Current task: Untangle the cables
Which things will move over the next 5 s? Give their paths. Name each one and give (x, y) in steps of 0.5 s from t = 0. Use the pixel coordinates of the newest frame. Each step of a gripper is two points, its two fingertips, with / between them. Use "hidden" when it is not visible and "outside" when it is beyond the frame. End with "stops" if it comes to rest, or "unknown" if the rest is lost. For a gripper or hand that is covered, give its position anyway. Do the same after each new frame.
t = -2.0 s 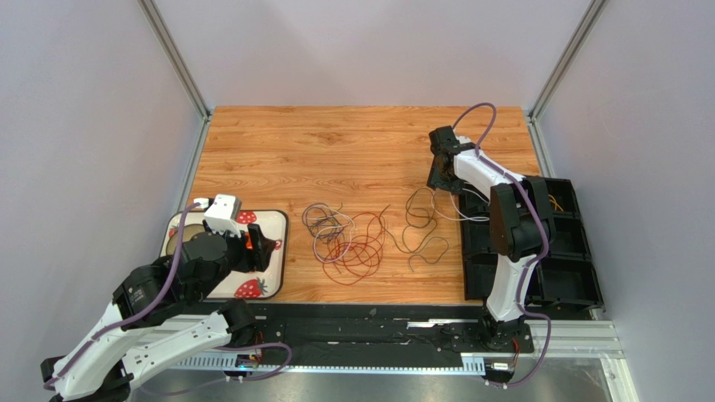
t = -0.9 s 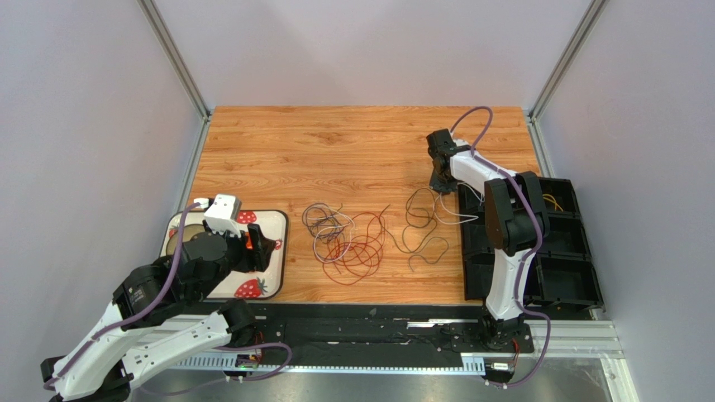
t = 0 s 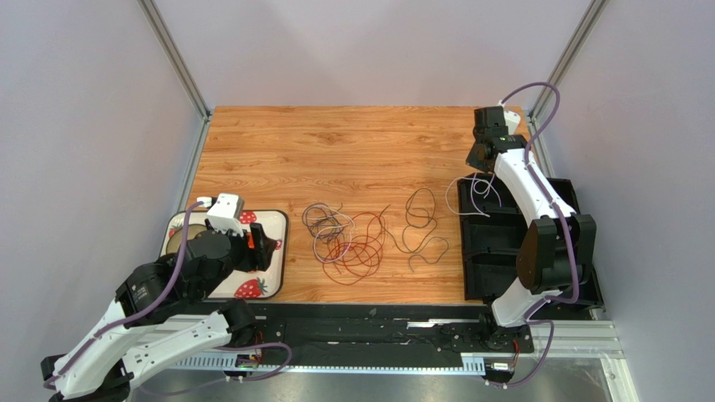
white cable: (474, 195) (494, 191) (514, 176) (502, 188) (493, 196) (495, 197) (495, 197) (495, 197) (495, 197) (495, 197) (491, 172)
robot's right gripper: (481, 165)/(481, 165) (525, 154)/(525, 154) (541, 142)/(541, 142) (498, 164)/(498, 164) (482, 191)/(482, 191) (482, 158)/(500, 169) (490, 171)/(512, 181) (480, 156)/(500, 165) (482, 166)/(499, 174) (487, 168)/(487, 168) (502, 138)/(502, 138)

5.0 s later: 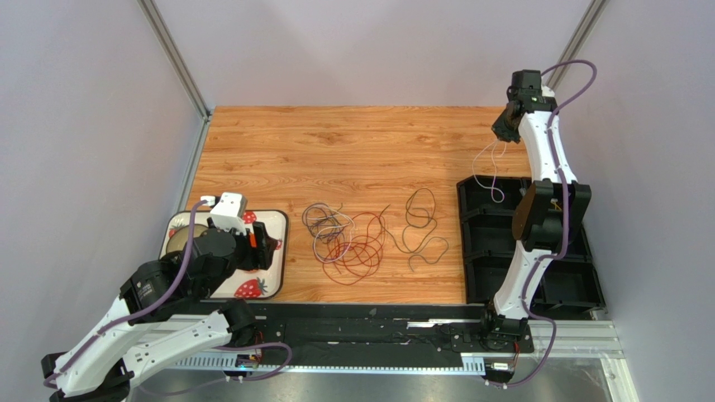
white cable: (490, 171) (492, 185) (504, 185) (504, 198) (497, 198) (499, 198) (498, 194) (495, 195) stops
robot's left gripper: (251, 237)/(277, 241) (250, 237)/(276, 240) (250, 237)/(275, 241) (250, 238)/(275, 242) (250, 238)/(275, 242) (250, 238)/(275, 242) (249, 238)/(275, 242) (248, 238)/(273, 242) (247, 238)/(272, 242) (247, 239)/(273, 243) (293, 234)/(317, 240)
robot's right gripper: (502, 138)/(502, 138) (506, 156)/(506, 156) (517, 162)/(517, 162) (511, 186)/(511, 186) (501, 185)/(501, 185) (503, 193)/(503, 193) (504, 181)/(504, 181) (498, 185)/(498, 185) (502, 172)/(507, 179) (498, 163)/(506, 172) (465, 181)/(476, 189)

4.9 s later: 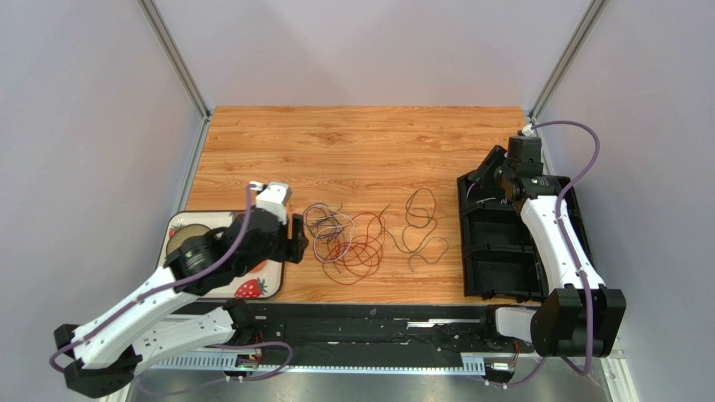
thin grey cable: (427, 236) (427, 236) (427, 236) (427, 236) (427, 236) (422, 239) (393, 231) (394, 227) (395, 226) (397, 221) (423, 196)
robot's left gripper: (284, 235)/(308, 241) (356, 214)/(377, 220) (399, 229)/(418, 238) (411, 241)/(428, 251) (427, 245)/(430, 247) (423, 237)/(423, 237) (396, 208)/(396, 208) (387, 217)/(387, 217) (382, 215)/(382, 215) (379, 212)/(385, 215) (318, 201)/(340, 211)
robot's right gripper: (470, 177)/(481, 185) (447, 201)/(459, 208) (445, 209)/(458, 215) (457, 194)/(471, 202) (462, 195)/(476, 203) (466, 193)/(480, 201) (447, 184)/(459, 188) (411, 197)/(420, 192) (400, 211)/(407, 204) (402, 208)/(402, 208) (438, 167)/(438, 167)

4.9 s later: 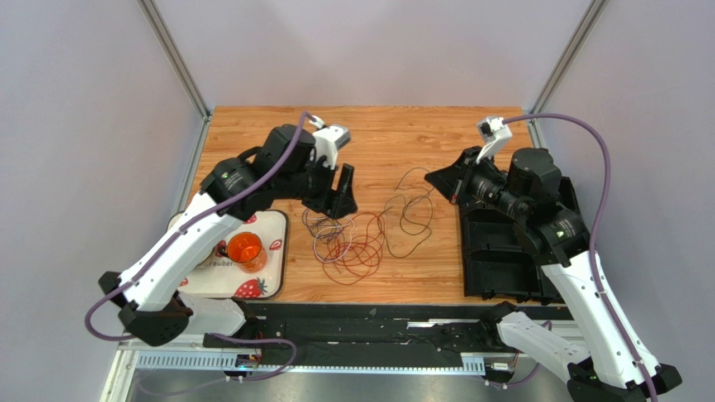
thin grey cable: (411, 198) (483, 185) (527, 215) (550, 223) hidden (554, 233) stops
robot's left gripper: (335, 199)/(356, 210) (259, 225)/(285, 232) (254, 234)/(279, 239) (254, 231)/(279, 236) (255, 231)/(279, 236) (258, 231)/(281, 235) stops
robot's right gripper: (426, 176)/(426, 176) (493, 167)/(493, 167) (550, 172)/(550, 172) (574, 178)/(574, 178) (584, 199)/(584, 199) (583, 210)/(583, 210) (569, 226)/(569, 226) (557, 205)/(572, 238) (513, 174)/(537, 201) (427, 185)/(456, 195) (388, 207)/(416, 209)

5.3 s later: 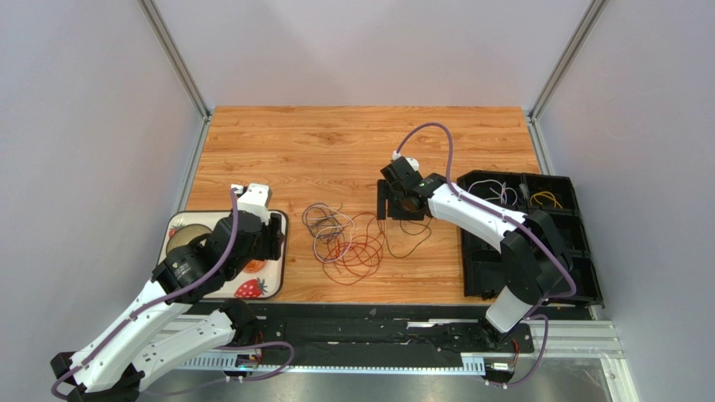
red cable: (356, 241) (356, 241) (356, 241) (356, 241) (373, 187) (371, 187) (394, 156) (457, 168) (503, 203) (514, 216) (501, 203)
pale pink cable: (332, 233) (332, 233) (332, 233) (332, 233) (335, 216) (345, 213) stops
dark blue cable: (323, 222) (323, 222) (323, 222) (323, 222) (328, 216) (330, 211) stops
robot's right gripper: (381, 217)/(405, 217) (375, 223)/(394, 223) (380, 227)/(384, 227) (383, 229)/(383, 229) (378, 167)/(378, 167) (403, 114)/(403, 114) (414, 124)/(414, 124) (491, 132)/(491, 132) (551, 159)/(551, 159) (545, 173)/(545, 173) (540, 171)/(540, 171)

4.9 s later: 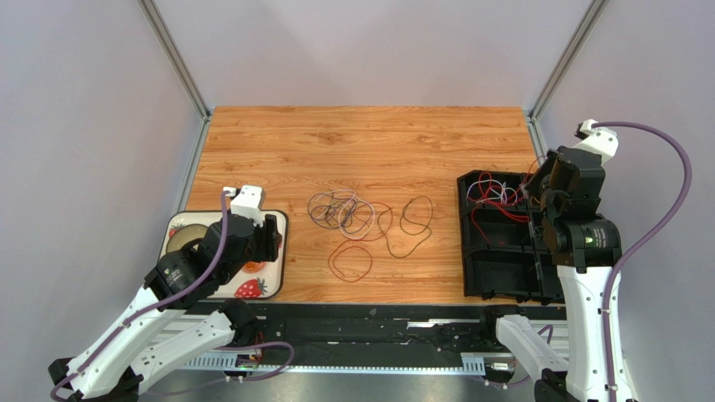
red cable: (503, 202) (496, 207) (494, 219) (491, 221) (491, 227) stops
robot's right gripper: (542, 171)/(542, 171) (532, 191)/(532, 191) (538, 214)/(538, 214) (533, 216)/(533, 216) (525, 221)/(529, 226) (513, 197)/(524, 208) (470, 207)/(470, 207) (474, 212)/(474, 212) (490, 220)/(490, 220) (493, 218)/(493, 218) (515, 205)/(528, 214)

